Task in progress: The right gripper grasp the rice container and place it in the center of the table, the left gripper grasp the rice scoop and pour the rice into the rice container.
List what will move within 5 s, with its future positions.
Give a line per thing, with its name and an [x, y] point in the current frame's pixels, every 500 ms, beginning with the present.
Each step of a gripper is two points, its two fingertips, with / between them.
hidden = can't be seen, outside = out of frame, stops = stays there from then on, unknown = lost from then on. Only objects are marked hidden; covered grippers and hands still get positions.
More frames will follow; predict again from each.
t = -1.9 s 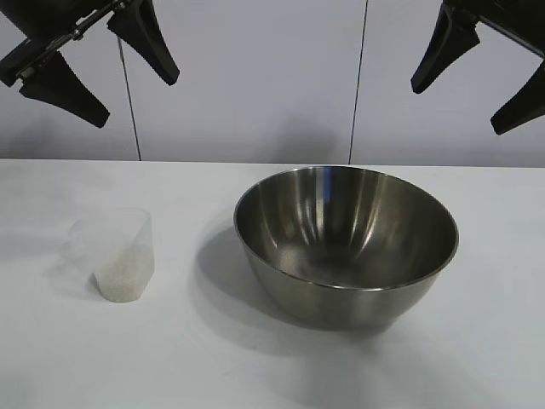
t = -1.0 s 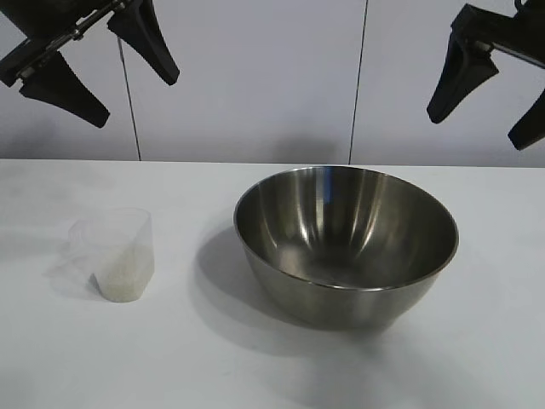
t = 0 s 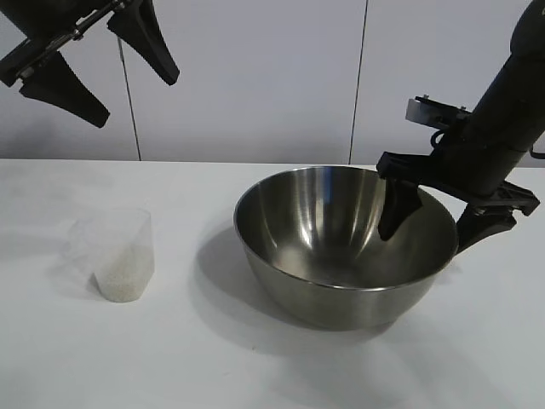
stainless steel bowl: [346, 247] [345, 247] [330, 239] [322, 210] [312, 209] [296, 230] [280, 251] [276, 256] stops
robot's left gripper: [113, 122]/[157, 97] [113, 122]/[157, 97] [113, 122]/[157, 97] [113, 122]/[157, 97] [113, 122]/[157, 97] [113, 122]/[157, 97] [113, 122]/[157, 97] [113, 122]/[157, 97] [113, 122]/[158, 97] [114, 120]/[158, 94] [88, 17]/[131, 6]
robot's right gripper: [401, 244]/[442, 254] [421, 254]/[425, 255] [408, 255]/[409, 256] [399, 222]/[399, 222] [376, 224]/[377, 224] [357, 246]/[358, 246] [356, 255]/[361, 256] [343, 198]/[391, 213] [396, 125]/[446, 147] [397, 126]/[447, 148] [397, 130]/[448, 152]

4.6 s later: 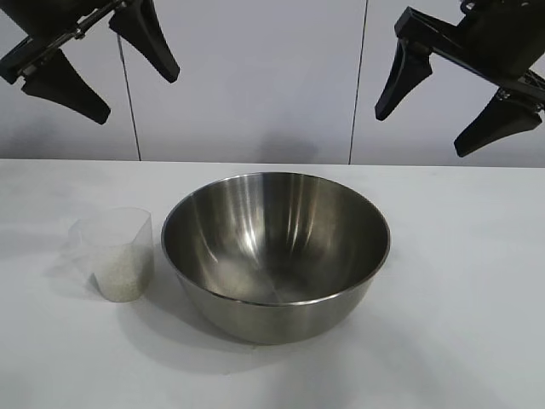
clear plastic rice scoop: [117, 253] [117, 253] [117, 253] [117, 253] [117, 253] [117, 253] [118, 253] [120, 252] [117, 250] [105, 246] [98, 228]
robot's left gripper: [115, 119]/[158, 94] outside outside/[86, 12] outside/[44, 76] outside/[46, 232] [16, 277]/[59, 293] [42, 279]/[83, 294] [54, 256]/[95, 269] [56, 247]/[96, 255] [73, 247]/[84, 249] [84, 243]/[84, 243]

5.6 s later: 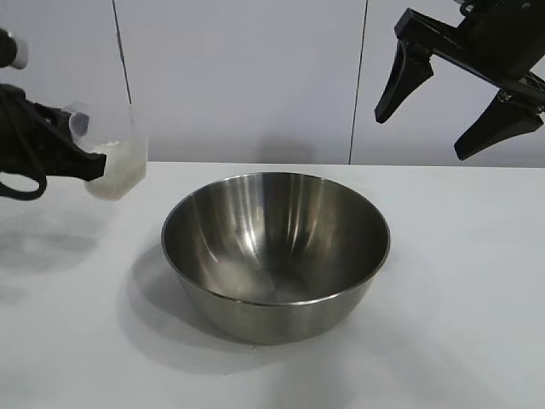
clear plastic rice scoop: [111, 149] [171, 123] [227, 136] [239, 155] [252, 164] [261, 174] [268, 162] [265, 164] [267, 168] [275, 155] [255, 47]
robot's left gripper: [96, 134]/[97, 134] [175, 92]/[175, 93] [238, 116]/[238, 116] [268, 115]/[268, 116] [293, 128]/[293, 128] [308, 146]/[308, 146] [330, 127]/[330, 128] [327, 146]/[326, 146] [327, 148]/[326, 148] [321, 129]/[321, 130] outside

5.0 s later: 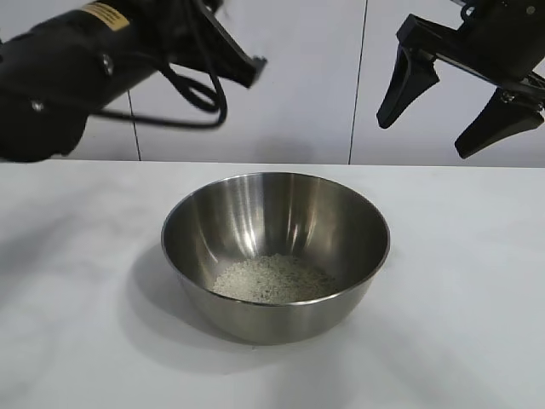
clear plastic rice scoop: [255, 47] [129, 6] [78, 115] [98, 192] [102, 236] [112, 249] [129, 250] stops
robot's left gripper: outside outside [59, 102]/[60, 102] [83, 189]/[84, 189] [87, 238]/[88, 238] [86, 240]/[102, 245] [72, 250]/[108, 263] [37, 292]/[79, 309] [2, 222]/[49, 234] outside/[35, 157] [52, 131]/[103, 111]

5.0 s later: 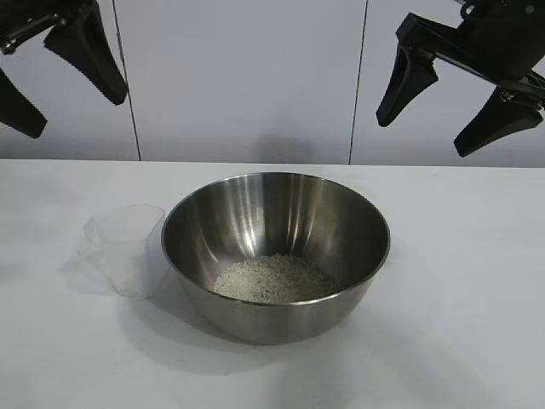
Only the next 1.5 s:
robot's left gripper: [52, 131]/[103, 111] [96, 138]/[144, 111] [95, 140]/[144, 112] [100, 130]/[147, 103]

